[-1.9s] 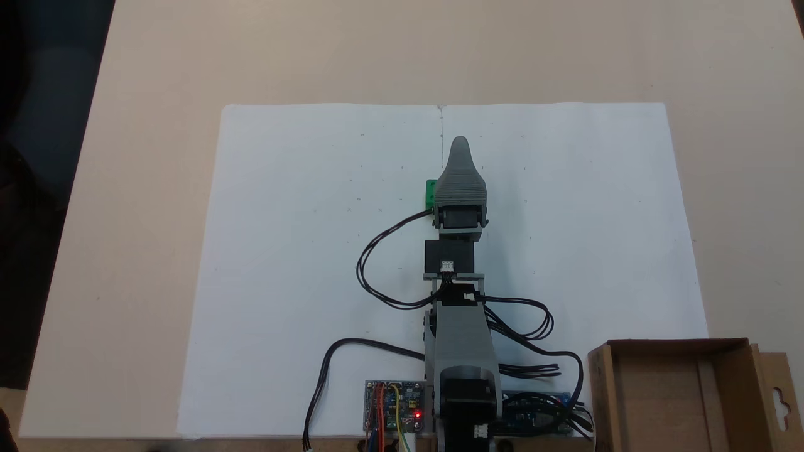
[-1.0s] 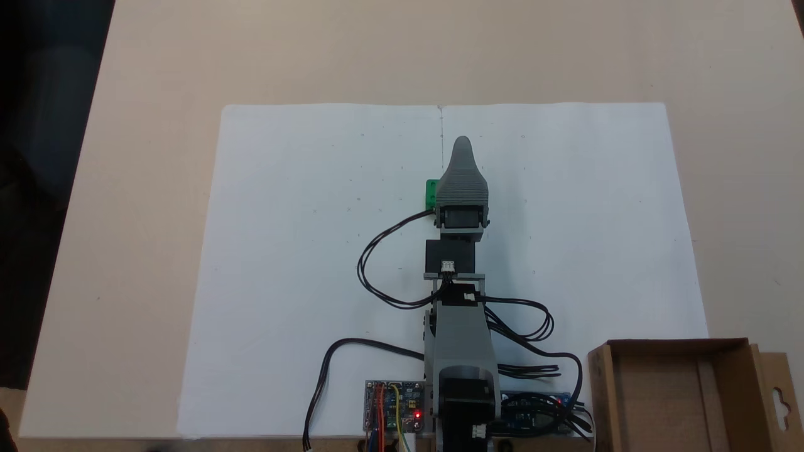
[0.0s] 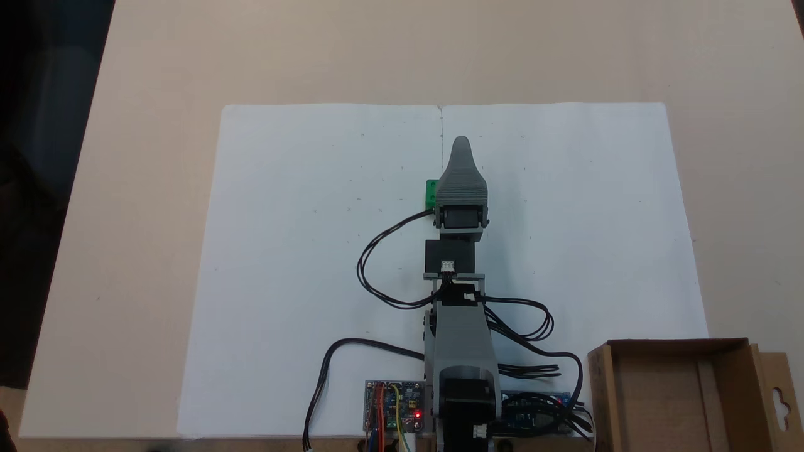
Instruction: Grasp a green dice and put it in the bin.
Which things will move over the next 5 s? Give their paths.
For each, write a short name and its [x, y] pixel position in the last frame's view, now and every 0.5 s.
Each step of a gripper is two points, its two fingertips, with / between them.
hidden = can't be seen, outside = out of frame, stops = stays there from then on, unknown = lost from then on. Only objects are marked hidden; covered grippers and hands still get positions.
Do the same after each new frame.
gripper: [464, 144]/[460, 154] [466, 90]/[461, 118] [461, 81]/[457, 125] [460, 121]/[453, 166] [456, 130]/[448, 169] [441, 137]/[437, 177] [440, 139]/[437, 178] [439, 144]/[437, 181] [439, 155]/[437, 192] [439, 152]/[437, 191] [444, 150]/[440, 189]

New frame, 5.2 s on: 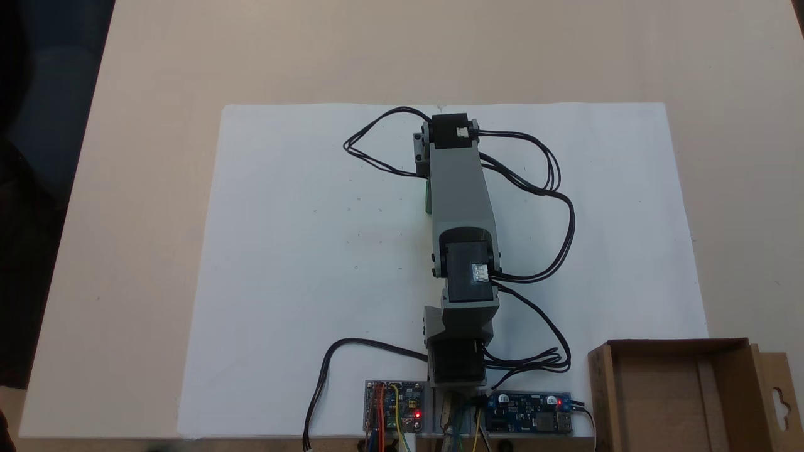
green dice: [442, 196] hidden hidden hidden hidden hidden hidden hidden hidden hidden [715, 402]
gripper: [444, 150]/[440, 189] [444, 156]/[439, 194] [442, 162]/[438, 199] [440, 166]/[436, 202] [438, 177]/[435, 202] [437, 181]/[435, 200] [507, 119]/[498, 140] [672, 145]/[649, 160] outside/[795, 374] [735, 390]/[702, 384] [764, 398]/[702, 388]

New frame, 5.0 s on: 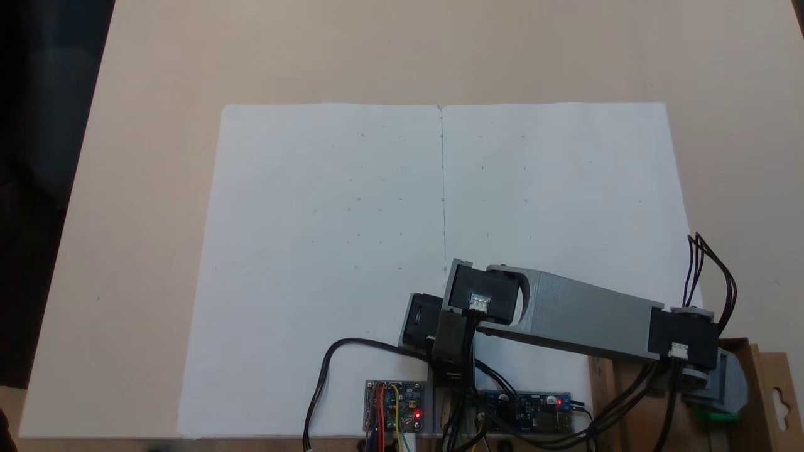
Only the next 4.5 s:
green dice: [715, 402] [669, 402] [660, 402] stops
gripper: [764, 398]/[702, 388] [803, 286]/[737, 294] [688, 38]/[645, 79] [491, 71]/[475, 115] [460, 142]/[453, 181] [457, 144]/[452, 176] [457, 145]/[452, 165] [462, 144]/[455, 156] stops

